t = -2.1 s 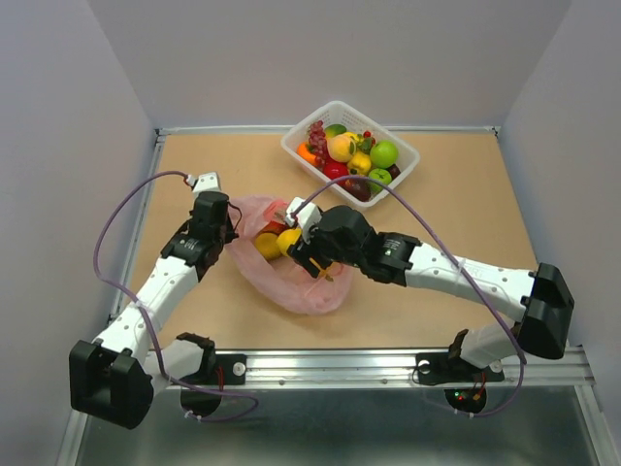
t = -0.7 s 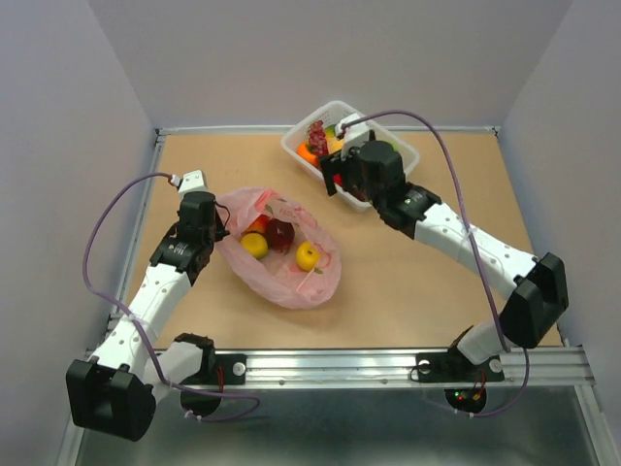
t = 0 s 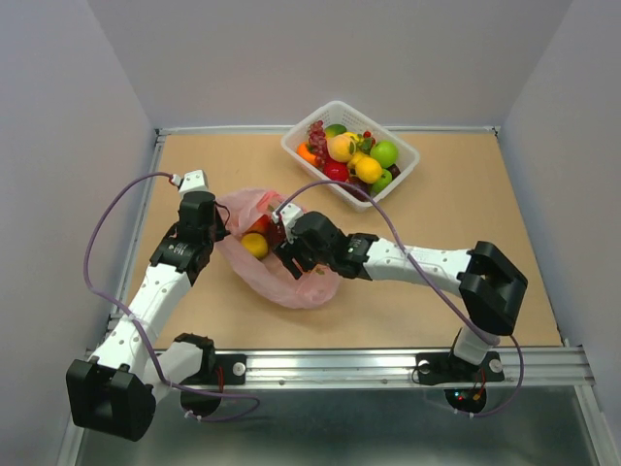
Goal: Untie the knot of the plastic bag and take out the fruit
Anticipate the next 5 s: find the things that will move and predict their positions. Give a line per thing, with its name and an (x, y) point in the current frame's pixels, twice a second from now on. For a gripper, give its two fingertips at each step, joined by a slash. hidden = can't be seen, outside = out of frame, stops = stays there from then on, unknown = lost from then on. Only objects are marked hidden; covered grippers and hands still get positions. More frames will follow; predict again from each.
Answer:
yellow apple: (308, 256) hidden (309, 252) (307, 250) (305, 242) (301, 233) (299, 230) hidden hidden (338, 114) (338, 114)
robot's right gripper: (285, 261)/(301, 243) (300, 264)/(325, 248) (306, 274)/(330, 260) (299, 257)/(328, 247) (300, 246)/(326, 240) (287, 245)/(310, 230) (314, 195)/(339, 180) (362, 130)/(389, 126) (351, 132)/(380, 127) (324, 150)/(352, 137) (283, 246)/(303, 230)

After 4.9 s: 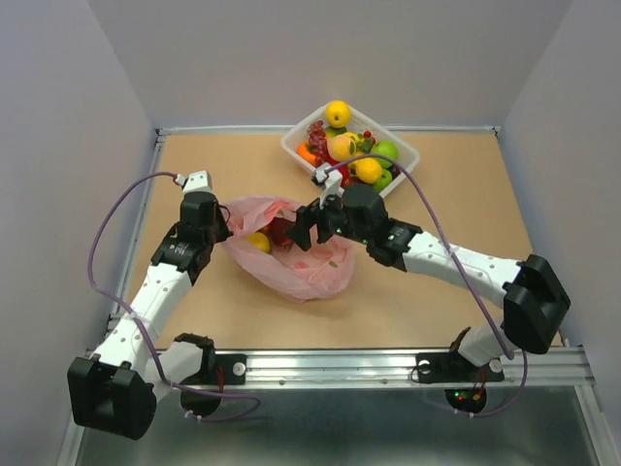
pink plastic bag: (289, 249) (288, 246) (287, 243) (286, 241) (286, 241) (287, 241) (287, 241) (287, 241) (278, 237) (267, 232) (273, 248)
dark red apple: (281, 232) (280, 231) (278, 229) (278, 226) (284, 226) (300, 224) (356, 162) (376, 137) (370, 138) (362, 142) (362, 143)
green and yellow mango: (257, 244) (256, 243) (256, 243) (254, 242) (253, 242) (254, 242) (254, 242) (254, 242) (259, 242) (265, 243) (282, 256)
red-orange tomato: (259, 227) (256, 226) (253, 224) (250, 222) (251, 222) (253, 223) (253, 223) (253, 223) (252, 223) (250, 222) (259, 244)
robot's left gripper: (220, 223)/(220, 223) (222, 223)/(222, 223) (224, 223)/(224, 223) (224, 223)/(225, 223) (222, 223)/(222, 223) (220, 222)/(220, 222) (220, 222)/(220, 222) (220, 222)/(220, 222) (220, 222)/(220, 222) (228, 173)/(228, 173) (256, 209)/(256, 209)
robot's right gripper: (286, 228)/(307, 212) (278, 248)/(300, 236) (275, 234)/(300, 227) (275, 221)/(287, 218) (284, 231)/(298, 225) (300, 228)/(315, 218) (353, 162)/(371, 158) (373, 137)/(390, 136) (358, 139)/(386, 138) (376, 151)/(406, 150) (336, 205)/(361, 193)

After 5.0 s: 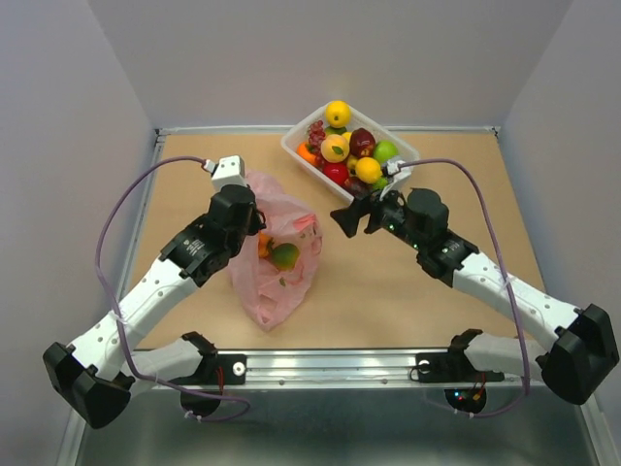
pink plastic bag: (274, 249) (270, 248) (269, 249) (268, 246) (271, 245) (268, 243) stops
green and yellow mango: (283, 256) (282, 255) (279, 255) (278, 252) (279, 252) (283, 240) (313, 191) (353, 163) (345, 171) stops
robot's left gripper: (255, 209)/(255, 209) (243, 194)/(243, 194) (236, 205)/(236, 205) (233, 203)/(233, 203) (232, 203)/(232, 203) (228, 204)/(228, 204) (220, 205)/(220, 205) stops
robot's right gripper: (332, 211)/(356, 198) (288, 275)/(305, 252) (272, 254)/(291, 236) (266, 250)/(287, 233) (273, 253)/(290, 239) (272, 242)/(289, 226) (308, 187)/(330, 173) (340, 159)/(362, 151) (335, 167)/(361, 158) (327, 164)/(356, 152) (279, 219)/(300, 202)

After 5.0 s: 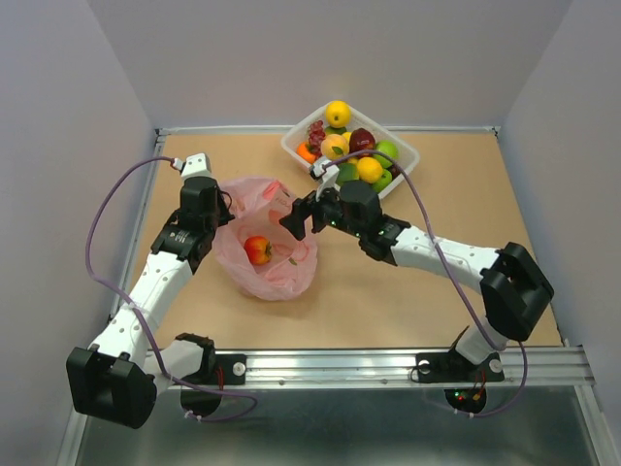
pink plastic bag: (266, 239) (266, 238) (266, 238) (266, 238) (265, 237) (263, 235) (263, 235) (263, 235) (267, 239) (274, 248) (268, 264)
red-orange tomato: (257, 249) (258, 250) (258, 249) (261, 243) (285, 219) (353, 173) (397, 153) (390, 158) stops
robot's left gripper: (221, 205)/(221, 205) (223, 205)/(223, 205) (224, 205)/(224, 205) (222, 205)/(222, 205) (217, 204)/(217, 204) (209, 205)/(209, 205) (209, 205)/(209, 205) (210, 205)/(210, 205) (214, 202)/(214, 202) (238, 208)/(238, 208) (202, 224)/(212, 219)
robot's right gripper: (281, 217)/(302, 200) (258, 245)/(276, 230) (242, 248)/(259, 233) (247, 253)/(263, 240) (265, 224)/(284, 207) (338, 165)/(366, 156) (391, 145)/(417, 147) (380, 151)/(410, 153) (399, 127)/(432, 130) (425, 171)/(459, 170) (458, 211)/(495, 210)

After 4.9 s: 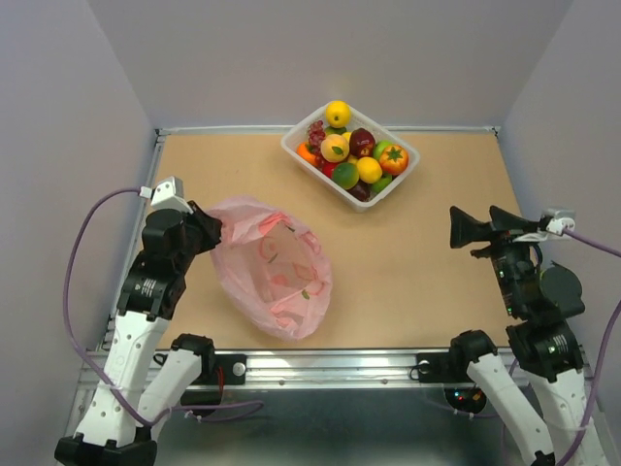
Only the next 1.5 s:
pink plastic bag: (273, 267) (250, 253) (245, 250) (245, 250)
robot's left gripper: (214, 222)/(219, 220) (159, 234)/(190, 216) (130, 248)/(159, 229) (125, 253)/(153, 231)
robot's right gripper: (452, 204)/(488, 203) (487, 230)/(525, 232) (478, 232)/(516, 235) (476, 231)/(514, 236)

